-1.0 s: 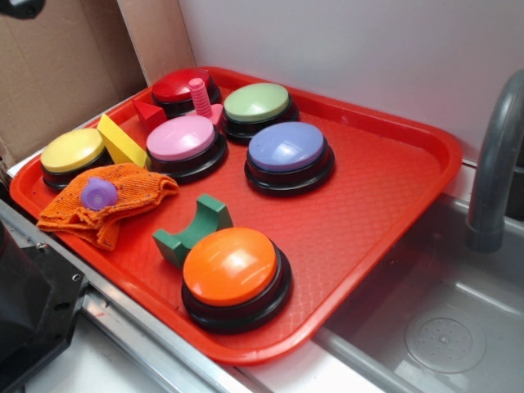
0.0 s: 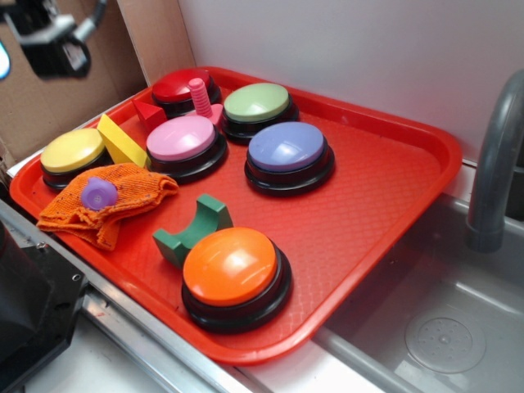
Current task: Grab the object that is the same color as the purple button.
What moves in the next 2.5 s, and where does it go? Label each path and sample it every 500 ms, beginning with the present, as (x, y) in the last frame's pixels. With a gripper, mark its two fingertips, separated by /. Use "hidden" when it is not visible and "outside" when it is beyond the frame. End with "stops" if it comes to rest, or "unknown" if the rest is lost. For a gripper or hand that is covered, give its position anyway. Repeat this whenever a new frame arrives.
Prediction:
small purple toy: (99, 194) (99, 194) (99, 194) (96, 180) (91, 155) (88, 136)
robot's right gripper: (12, 82)/(74, 81) (39, 146)/(104, 138) (72, 185)/(132, 177) (90, 207)/(146, 202) (90, 204)/(133, 200) (84, 130)/(127, 129)

